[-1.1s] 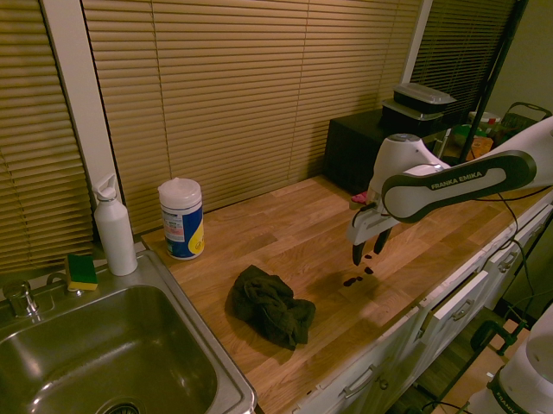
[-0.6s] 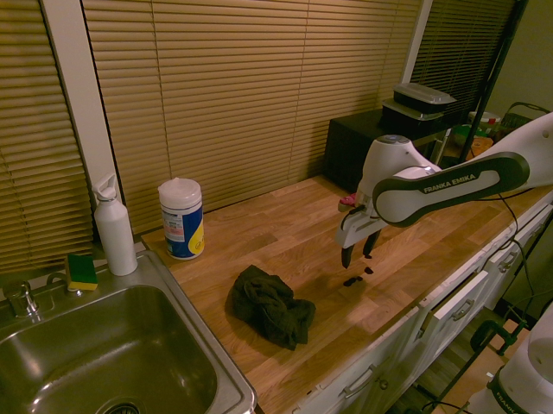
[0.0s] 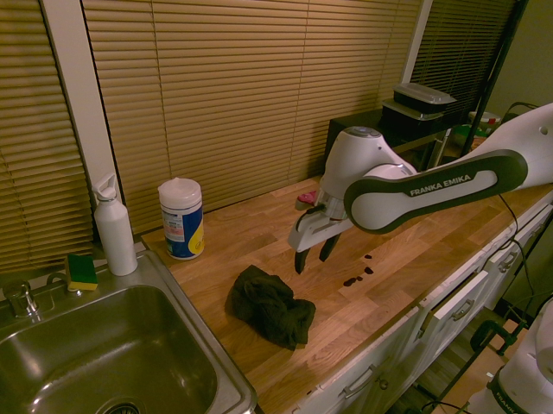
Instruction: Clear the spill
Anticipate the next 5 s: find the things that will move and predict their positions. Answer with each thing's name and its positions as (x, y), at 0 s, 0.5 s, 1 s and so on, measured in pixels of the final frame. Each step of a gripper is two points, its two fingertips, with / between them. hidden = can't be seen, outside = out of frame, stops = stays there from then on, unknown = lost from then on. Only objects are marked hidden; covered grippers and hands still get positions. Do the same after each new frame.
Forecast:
dark green cloth: (273, 307) (273, 307) (273, 307) (275, 306) (278, 305) (289, 299) (318, 282) (341, 268) (363, 254) (376, 246) (368, 251)
gripper: (328, 254)/(306, 266) (293, 270)/(269, 284) (284, 290)/(260, 308) (286, 293)/(262, 310) (284, 295)/(267, 307) (292, 287)/(283, 293) (321, 272)/(314, 278) (350, 259)/(342, 263) (371, 245)/(364, 249) (388, 237)/(380, 239) (377, 241)/(370, 244)

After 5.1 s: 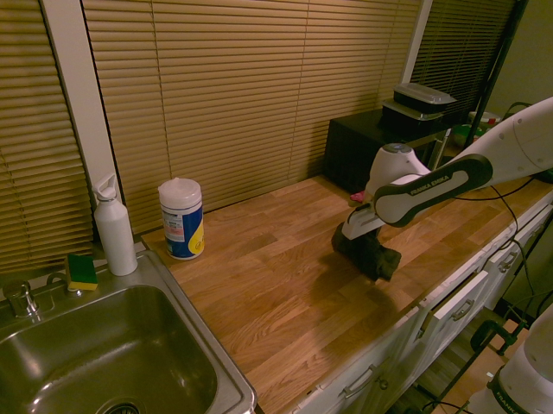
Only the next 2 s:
dark green cloth: (366, 252) (335, 275) (310, 288) (286, 300) (279, 304)
gripper: (366, 246)/(359, 249) (333, 266)/(325, 271) (307, 276)/(299, 282) (282, 289)/(273, 295) (276, 291)/(267, 298)

